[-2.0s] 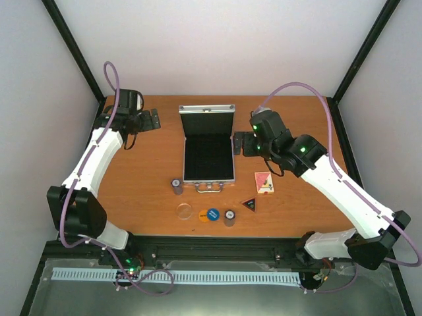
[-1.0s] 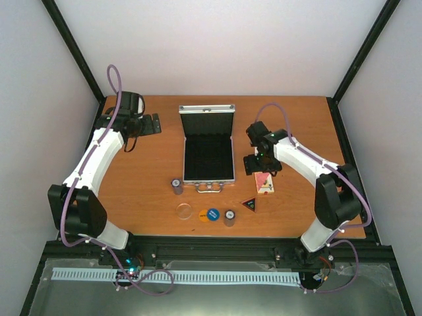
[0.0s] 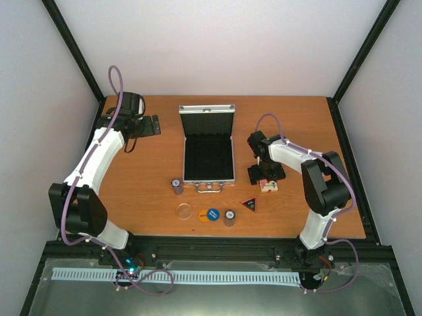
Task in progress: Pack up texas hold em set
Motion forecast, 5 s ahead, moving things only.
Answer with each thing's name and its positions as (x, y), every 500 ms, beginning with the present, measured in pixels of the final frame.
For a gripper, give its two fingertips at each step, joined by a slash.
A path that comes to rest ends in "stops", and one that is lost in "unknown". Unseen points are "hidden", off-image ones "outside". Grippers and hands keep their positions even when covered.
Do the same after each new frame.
red card deck box: (268, 182) (255, 175) (251, 172) (251, 172) (251, 173) (251, 172) (253, 171) (256, 157) hidden hidden hidden
robot's left gripper: (134, 131)/(159, 127) (134, 131)/(158, 127) (133, 133)/(157, 129) (134, 134)/(159, 131) (134, 135)/(158, 131) (134, 135)/(158, 131) (134, 135)/(158, 131) (134, 135)/(158, 131) (134, 136)/(158, 132) (134, 140)/(158, 136) (136, 140)/(159, 136)
robot's right gripper: (256, 184)/(276, 180) (249, 171)/(265, 174) (250, 158)/(268, 158) (240, 171)/(259, 167) (243, 178)/(263, 174) (243, 177)/(262, 173) (245, 174)/(260, 171) (247, 160)/(262, 156) (231, 159)/(246, 152) (218, 158)/(231, 148) (210, 167)/(218, 153)

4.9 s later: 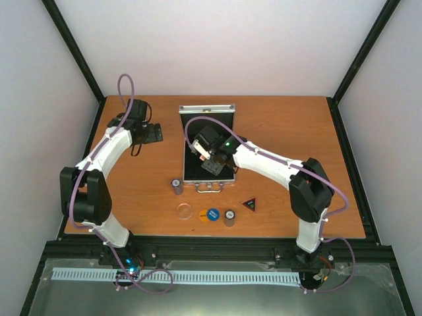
robot's left gripper: (136, 140)/(159, 136) (138, 141)/(161, 136) (141, 142)/(164, 137) (143, 142)/(165, 137) (144, 142)/(166, 137) (145, 141)/(167, 136) (148, 139)/(170, 135) (152, 138)/(173, 134) stops
robot's right gripper: (211, 165)/(219, 151) (205, 170)/(210, 155) (204, 173)/(209, 159) (208, 170)/(212, 156) (206, 173)/(212, 156) (198, 169)/(209, 149) (184, 147)/(205, 137) (195, 169)/(218, 166) (196, 155)/(220, 159) (198, 159)/(220, 165) (196, 161)/(218, 166)

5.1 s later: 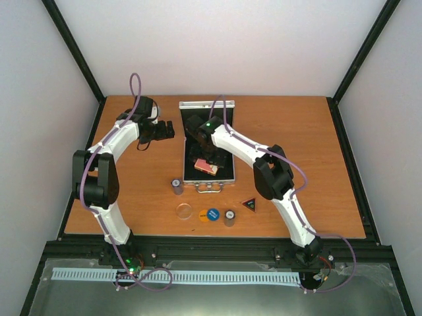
robot's right gripper: (196, 161)/(218, 167) (199, 166)/(222, 168) (198, 167)/(220, 160) (208, 171)/(221, 153) (201, 174)/(212, 156) (202, 172)/(211, 157) (204, 169)/(211, 158) (204, 175)/(211, 162) (207, 176)/(212, 162) (207, 177)/(213, 160) (201, 173)/(208, 158)

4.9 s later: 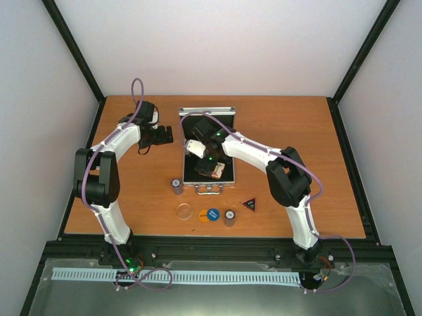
robot's left gripper: (153, 143)/(174, 139) (154, 145)/(174, 141) (154, 143)/(175, 139) (156, 143)/(176, 138) (172, 138)/(190, 132) stops
robot's right gripper: (201, 173)/(209, 156) (193, 160)/(203, 150) (192, 163)/(203, 155) (196, 169)/(207, 160) (198, 168)/(209, 160) (195, 170)/(206, 163) (191, 172)/(201, 165) (203, 174)/(216, 165) (208, 176)/(223, 168) (205, 179)/(219, 171) (206, 176)/(221, 168)

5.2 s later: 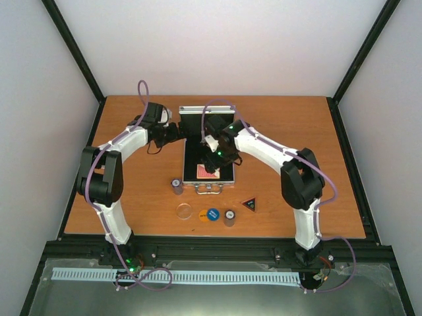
brown poker chip stack: (229, 218) (229, 218) (229, 218) (229, 218) (229, 218) (229, 214) (228, 209) hidden hidden hidden hidden
robot's right gripper: (207, 171)/(224, 163) (227, 181)/(249, 174) (223, 202)/(241, 192) (226, 219)/(242, 206) (226, 222)/(240, 210) (226, 221)/(238, 210) (229, 219)/(236, 212) (220, 186)/(228, 179) (222, 155)/(230, 150) (226, 152)/(234, 148) (222, 148)/(230, 144)

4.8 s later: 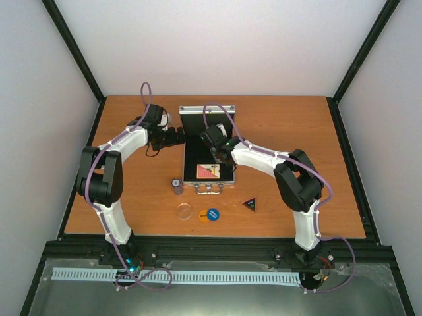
robot's left gripper: (167, 145)/(187, 140) (167, 145)/(187, 140) (167, 145)/(187, 140) (167, 146)/(187, 141) (167, 146)/(187, 141) (167, 146)/(186, 142) (167, 148)/(187, 143) (167, 148)/(187, 143) (166, 148)/(186, 143) (159, 145)/(180, 140) (152, 146)/(172, 141)
robot's right gripper: (223, 149)/(232, 145) (222, 152)/(230, 148) (220, 155)/(235, 149) (209, 152)/(229, 144) (208, 169)/(228, 167) (209, 168)/(229, 165) (209, 161)/(230, 157) (203, 161)/(223, 153) (176, 182)/(193, 165) (173, 189)/(187, 173) (172, 192)/(183, 179)

